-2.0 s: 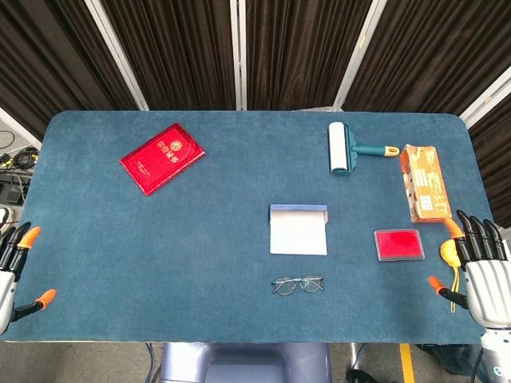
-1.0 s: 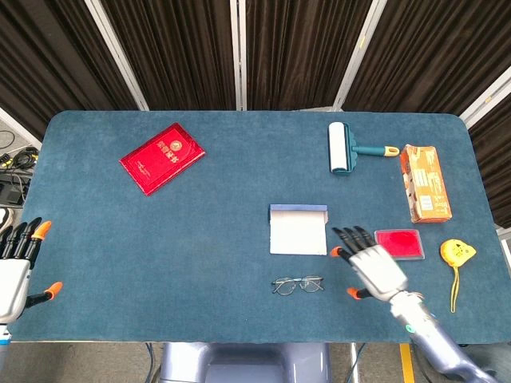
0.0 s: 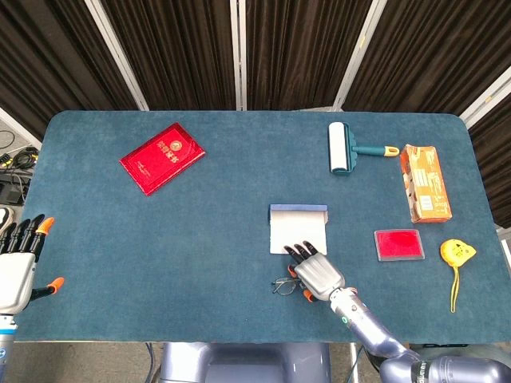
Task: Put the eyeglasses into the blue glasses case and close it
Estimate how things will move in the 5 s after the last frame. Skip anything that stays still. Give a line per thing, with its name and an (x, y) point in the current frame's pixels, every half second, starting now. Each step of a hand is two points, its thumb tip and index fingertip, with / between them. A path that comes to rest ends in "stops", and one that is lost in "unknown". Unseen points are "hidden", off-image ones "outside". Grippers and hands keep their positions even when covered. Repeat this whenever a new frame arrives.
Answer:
wire-frame eyeglasses: (298, 285) (298, 285) (298, 285) (299, 281) (301, 265) (308, 232) (305, 220) (301, 219) stops
left robot hand: (63, 278)/(54, 219) (62, 278)/(52, 218) (62, 278)/(51, 217) (62, 277)/(52, 217) (62, 277)/(51, 216) (60, 274)/(48, 214) (59, 272)/(46, 212) (58, 271)/(45, 212) stops
right robot hand: (305, 291)/(293, 276) (303, 290)/(291, 275) (303, 288)/(297, 280) (303, 285)/(299, 278) (305, 269)/(303, 263) (312, 235)/(311, 230) (308, 224)/(307, 219) (303, 224)/(296, 203) (302, 228)/(291, 185) (302, 228)/(291, 184) (305, 219)/(295, 175)

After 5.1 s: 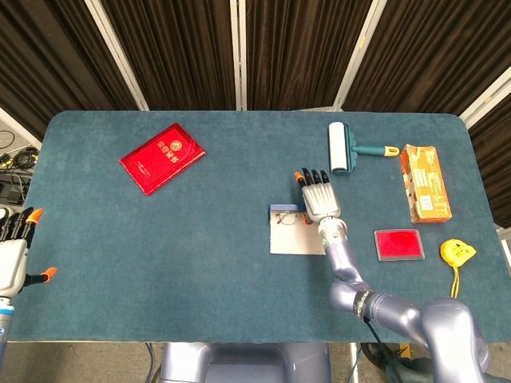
wire-frame eyeglasses: (301, 216) (301, 215) (301, 215) (301, 215) (301, 215) (301, 215) (300, 207) (299, 203) (296, 214) (295, 237) (305, 271)
blue glasses case: (298, 229) (298, 229) (298, 229) (298, 229) (298, 229) (298, 228) (297, 219) (297, 212) (295, 219) (295, 240) (305, 273)
left robot hand: (56, 268)/(42, 209) (57, 268)/(42, 210) (59, 270)/(46, 211) (61, 271)/(49, 212) (60, 271)/(47, 211) (60, 271)/(47, 211) (60, 271)/(49, 212) (59, 270)/(46, 211) (60, 270)/(48, 212) (61, 271)/(50, 212) (61, 272)/(52, 213)
right robot hand: (306, 217)/(296, 173) (301, 223)/(289, 176) (300, 238)/(283, 193) (300, 258)/(279, 215) (300, 256)/(279, 215) (299, 255)/(279, 219) (301, 247)/(286, 220) (303, 234)/(292, 208) (303, 234)/(296, 216) (304, 248)/(299, 239) (311, 274)/(306, 268)

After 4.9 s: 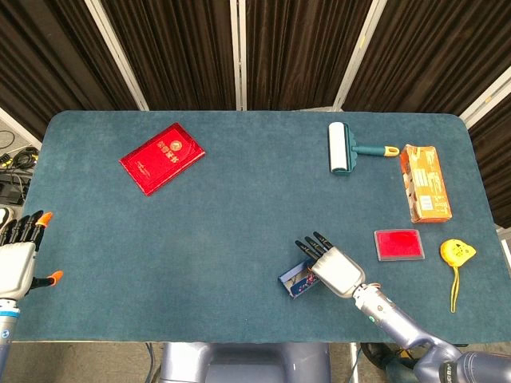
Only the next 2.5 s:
right robot hand: (312, 274)/(308, 268) (306, 274)/(299, 266) (311, 278)/(277, 239) (322, 289)/(283, 254) (307, 286)/(281, 263) (313, 289)/(275, 255)

